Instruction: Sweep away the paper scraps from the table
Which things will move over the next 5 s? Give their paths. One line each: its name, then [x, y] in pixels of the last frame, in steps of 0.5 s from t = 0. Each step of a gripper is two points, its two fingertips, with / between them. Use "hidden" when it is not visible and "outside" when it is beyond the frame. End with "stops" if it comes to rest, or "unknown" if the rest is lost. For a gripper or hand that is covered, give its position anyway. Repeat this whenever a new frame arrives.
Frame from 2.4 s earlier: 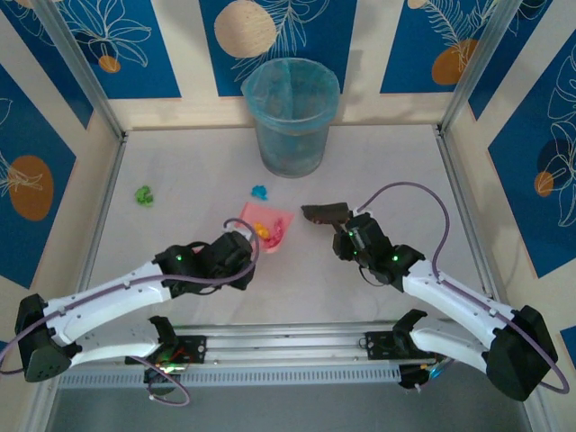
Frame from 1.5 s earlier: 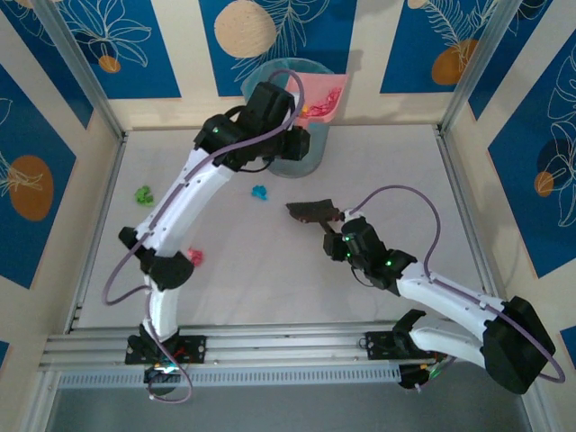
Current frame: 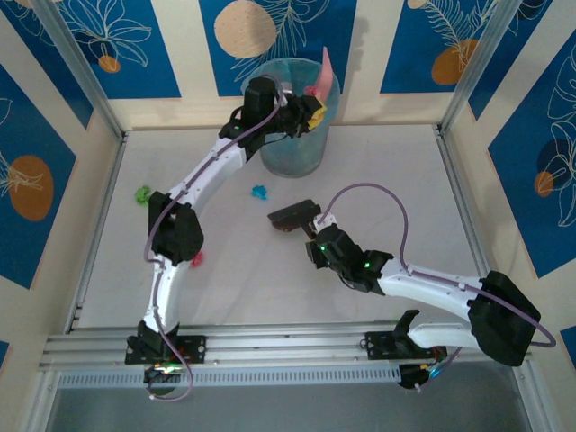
pink dustpan: [323, 78] [312, 64] [312, 51] [326, 69] [323, 156] [279, 225] [257, 238] [251, 237] [250, 239] [252, 240] [263, 246]
brown hand brush: [296, 217] [301, 214] [309, 211] [318, 209] [330, 207] [346, 206] [307, 203] [252, 192] [241, 187] [270, 205] [317, 220]
long pink paper scrap: [312, 92] [301, 87] hidden hidden hidden hidden hidden hidden hidden hidden hidden
blue paper scrap: [259, 192] [259, 192] [259, 192] [259, 192] hidden [259, 192] [259, 192] [259, 192] [259, 192] hidden [308, 229]
robot's left gripper: [322, 114]/[325, 108] [317, 102]/[318, 95] [323, 90]/[322, 83] [331, 110]/[331, 103] [314, 211]/[318, 210] [256, 269]/[263, 271] [236, 273]/[243, 275] [232, 271]/[239, 274] [231, 272]/[238, 275] [231, 274]/[238, 276] [240, 278]/[246, 281]
robot's right gripper: [312, 242]/[321, 239] [316, 240]/[325, 236] [322, 237]/[331, 234] [329, 236]/[339, 234] [341, 235]/[351, 234] [356, 236]/[365, 237] [337, 235]/[345, 235] [264, 210]/[273, 207] [256, 199]/[264, 196] [286, 221]/[295, 219] [335, 237]/[343, 237]

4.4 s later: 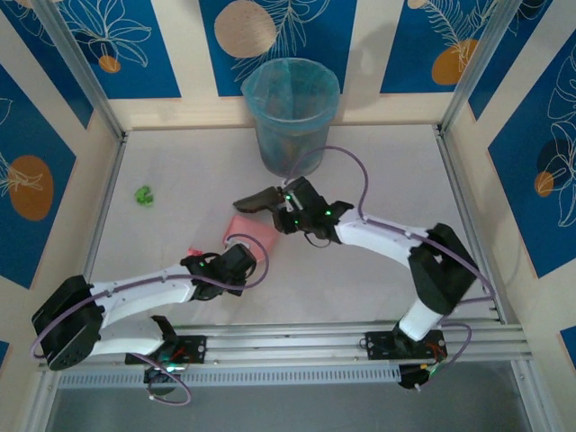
pink dustpan: [250, 239] [261, 245] [281, 253] [297, 257] [298, 254] [295, 249] [289, 244] [284, 240] [279, 236] [272, 227] [275, 205]
brown hand brush: [260, 202] [307, 217] [347, 213] [334, 208] [324, 212] [314, 224] [313, 232] [332, 216] [344, 202] [329, 202] [328, 201]
blue paper scrap: hidden [308, 229] [308, 228] [308, 228] [308, 228] [305, 236] [297, 248] [291, 244] [284, 240] [277, 236] [278, 219]
robot's left gripper: [231, 273]/[238, 276] [237, 277]/[244, 280] [253, 286]/[259, 290] [267, 288]/[273, 292] [269, 288]/[275, 292] [269, 278]/[275, 281] [267, 277]/[273, 280] [260, 274]/[266, 277] [254, 270]/[261, 273] [250, 264]/[256, 267] [249, 252]/[256, 255]
robot's right gripper: [278, 218]/[287, 215] [326, 236]/[335, 236] [370, 227]/[379, 231] [346, 217]/[356, 219] [334, 216]/[344, 217] [326, 234]/[336, 233] [328, 238]/[338, 239] [358, 218]/[367, 221] [359, 226]/[366, 230] [344, 227]/[350, 229] [346, 228]/[353, 230]

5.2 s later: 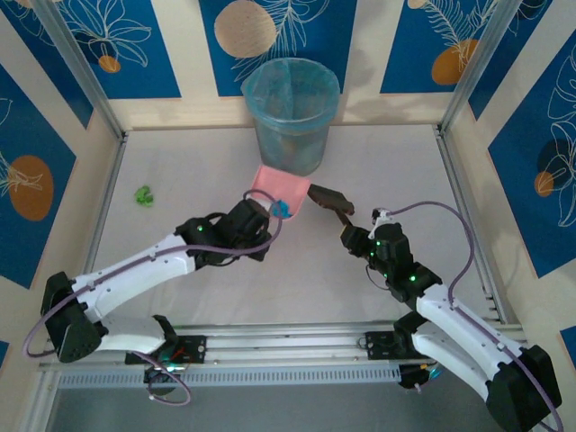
pink dustpan: [279, 193] [318, 125] [331, 98] [318, 72] [313, 68] [310, 63] [305, 58] [306, 87] [316, 167] [245, 201] [183, 204]
brown hand brush: [331, 201] [327, 203] [327, 203] [326, 204] [326, 204] [326, 205] [326, 206] [326, 206] [327, 205] [318, 206] [276, 217]
blue paper scrap: [281, 210] [320, 140] [318, 109] [309, 90] [306, 89] hidden hidden hidden hidden hidden hidden
robot's left gripper: [257, 237]/[264, 239] [299, 174]/[306, 176] [318, 143]/[325, 142] [317, 110]/[321, 105] [321, 106]/[323, 100] [317, 104]/[318, 97] [311, 97]/[311, 90] [316, 98]/[317, 91] [320, 205]/[326, 204] [231, 245]/[239, 247] [183, 251]/[191, 250]
robot's right gripper: [345, 228]/[353, 230] [341, 230]/[349, 232] [341, 230]/[349, 232] [340, 231]/[348, 232] [340, 231]/[348, 232] [341, 231]/[349, 232] [340, 232]/[348, 233] [341, 231]/[349, 232] [341, 231]/[349, 232] [339, 231]/[348, 231] [309, 246]/[317, 241]

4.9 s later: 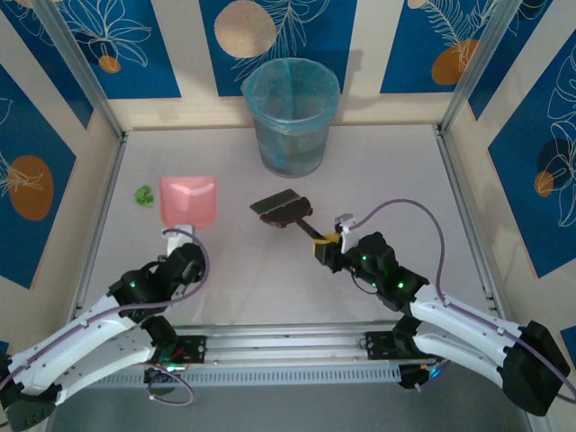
pink dustpan: [188, 203] [165, 205] [154, 208] [170, 211] [205, 215] [240, 219] [260, 232] [283, 247] [296, 253] [293, 252] [289, 256]
brown hand brush: [285, 211] [241, 242] [208, 258] [221, 253] [264, 234] [307, 214] [326, 202] [323, 202] [306, 215] [300, 224] [314, 218]
small pink paper scrap: hidden [194, 257] hidden hidden hidden [305, 220] [305, 219] [305, 219] [303, 220] hidden [308, 235]
robot's left gripper: [189, 250]/[197, 250] [173, 251]/[181, 250] [165, 254]/[173, 252] [164, 255]/[173, 253] [170, 255]/[178, 253] [230, 262]/[237, 263] [245, 272]/[251, 274] [261, 284]/[266, 287] [268, 286]/[274, 289] [265, 284]/[271, 287] [261, 289]/[267, 293]
robot's right gripper: [315, 241]/[322, 237] [283, 265]/[288, 257] [240, 275]/[244, 265] [232, 271]/[236, 261] [280, 253]/[288, 247] [329, 234]/[337, 234] [350, 221]/[358, 225] [340, 216]/[349, 219] [324, 224]/[333, 225] [318, 233]/[328, 233] [338, 227]/[347, 229]

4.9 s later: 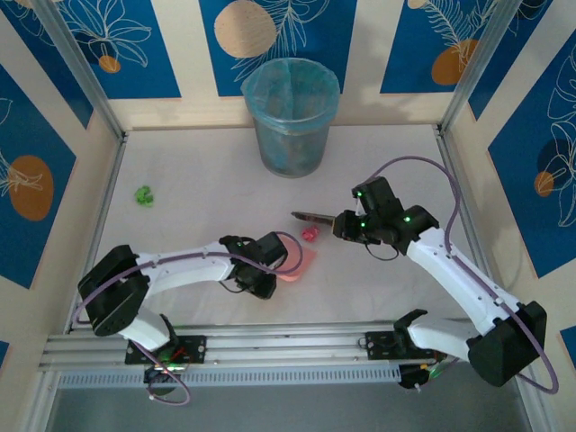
pink dustpan: [288, 257] [290, 255] [292, 253] [291, 252] [288, 251] [286, 243] [275, 228] [259, 205] [271, 155] [284, 104] [293, 80]
brown hand brush: [316, 218] [307, 217] [305, 216] [320, 225] [311, 235] [316, 217] [340, 199] [312, 208] [270, 225] [271, 219] [275, 216]
small pink paper scrap: [310, 234] [302, 240] [296, 245] [295, 244] [292, 247] [284, 245] [268, 239] [252, 220] [264, 170] [275, 124] hidden
robot's left gripper: [261, 289]/[268, 292] [265, 288]/[271, 291] [266, 284]/[272, 288] [265, 284]/[271, 287] [263, 284]/[269, 287] [261, 279]/[268, 283] [255, 268]/[261, 271] [238, 253]/[245, 256] [254, 205]/[262, 206] [283, 153]/[290, 153] [314, 121]/[318, 117]
robot's right gripper: [337, 228]/[346, 230] [325, 235]/[333, 237] [339, 227]/[346, 230] [342, 238]/[351, 239] [330, 246]/[340, 244] [336, 239]/[346, 237] [358, 219]/[367, 221] [338, 235]/[346, 236] [293, 251]/[301, 247] [298, 245]/[306, 240] [305, 239]/[313, 235]

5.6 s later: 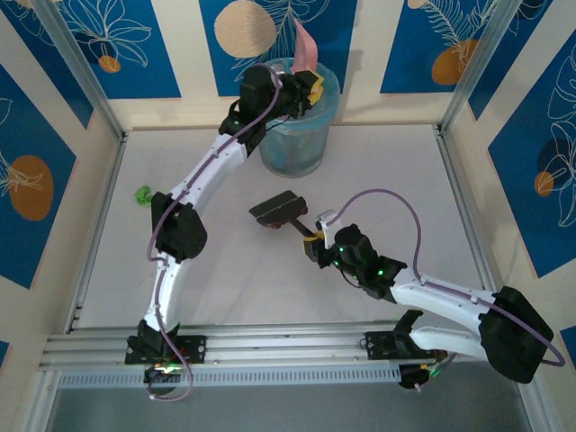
pink dustpan: [305, 50] [308, 68] [291, 96] [244, 139] [198, 182] [162, 203] [134, 209] [127, 211] stops
brown hand brush: [281, 212] [281, 212] [274, 210] [259, 206] [243, 201] [208, 194] [159, 184] [141, 186] [143, 194] [159, 195] [199, 197]
green paper scrap: [144, 195] [144, 195] [144, 195] [144, 195] [144, 195] hidden hidden hidden hidden [167, 204] [204, 205]
robot's left gripper: [321, 86]/[321, 79] [324, 90]/[325, 83] [308, 136]/[310, 131] [252, 212]/[256, 210] [207, 246]/[213, 245] [170, 249]/[178, 247] [156, 253]/[163, 250] stops
robot's right gripper: [307, 239]/[315, 234] [306, 239]/[314, 235] [307, 239]/[315, 235] [305, 240]/[313, 235] [292, 244]/[299, 239] [221, 209]/[228, 203] [182, 201]/[188, 195] [170, 204]/[176, 198] [171, 210]/[177, 204] [187, 214]/[194, 209] [223, 218]/[230, 212]

